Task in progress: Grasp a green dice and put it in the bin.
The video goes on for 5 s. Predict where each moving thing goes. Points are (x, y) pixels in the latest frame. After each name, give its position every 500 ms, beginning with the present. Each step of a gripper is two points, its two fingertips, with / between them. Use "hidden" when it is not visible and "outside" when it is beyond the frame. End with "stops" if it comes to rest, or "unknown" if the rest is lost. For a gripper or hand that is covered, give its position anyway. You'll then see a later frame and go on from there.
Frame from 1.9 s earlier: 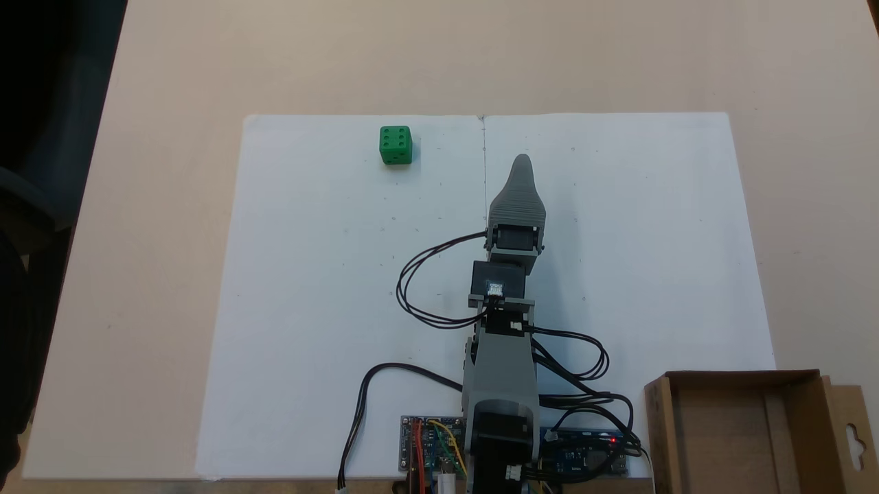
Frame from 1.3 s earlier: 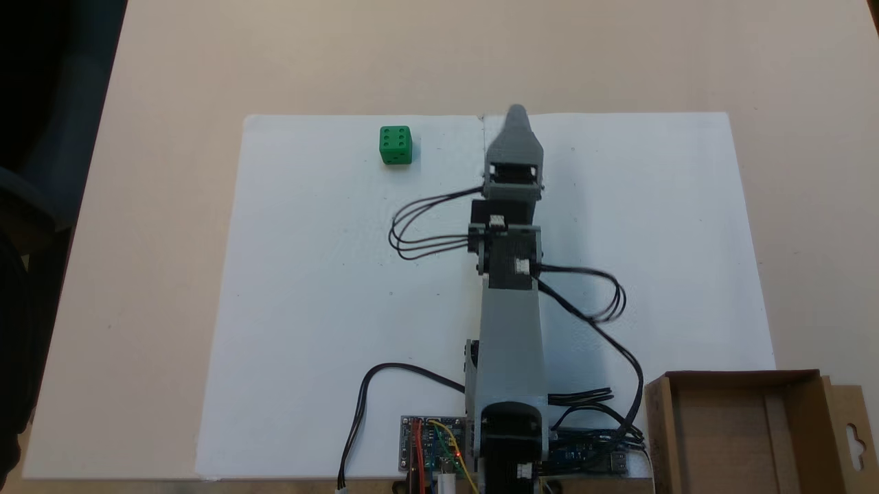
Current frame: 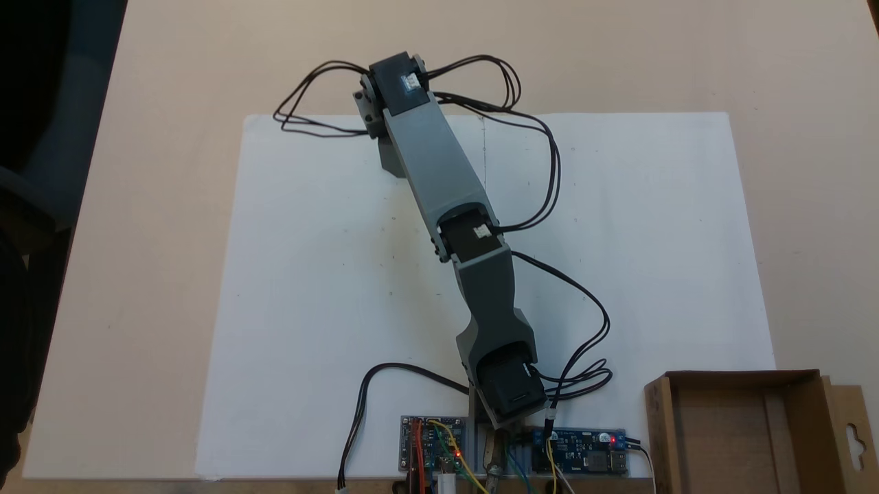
gripper: (348, 64)/(383, 101) (349, 63)/(384, 96) (342, 75)/(377, 105) (335, 64)/(369, 94) (334, 72)/(368, 101) (338, 79)/(371, 107) (344, 80)/(376, 108) (355, 90)/(376, 108) (375, 85)/(391, 101) (597, 26)/(599, 54) outside/(858, 245)

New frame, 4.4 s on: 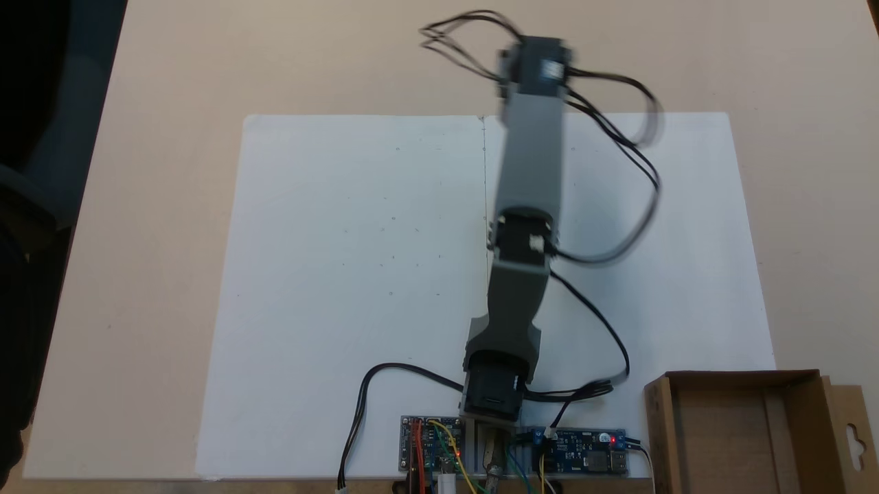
gripper: (533, 26)/(541, 52) (857, 166)/(824, 189) outside (865, 482)/(831, 459) outside/(844, 460) outside outside/(861, 126) outside/(591, 32) (508, 88)/(505, 129) (505, 152)/(501, 181) (512, 158)/(506, 164)

